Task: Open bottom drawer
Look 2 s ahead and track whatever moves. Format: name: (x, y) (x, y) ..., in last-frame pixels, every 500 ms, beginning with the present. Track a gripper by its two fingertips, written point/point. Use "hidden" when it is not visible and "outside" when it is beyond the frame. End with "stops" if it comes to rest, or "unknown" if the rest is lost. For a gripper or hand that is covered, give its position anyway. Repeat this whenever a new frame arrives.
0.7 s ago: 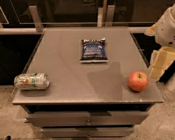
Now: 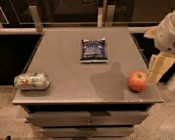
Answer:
red apple: (138, 81) (138, 81) (138, 81) (138, 80) (138, 78)
robot gripper: (144, 36)/(149, 84) (140, 43)/(143, 88) (138, 50)/(140, 91) (136, 58)/(138, 94) (134, 69)/(135, 90)

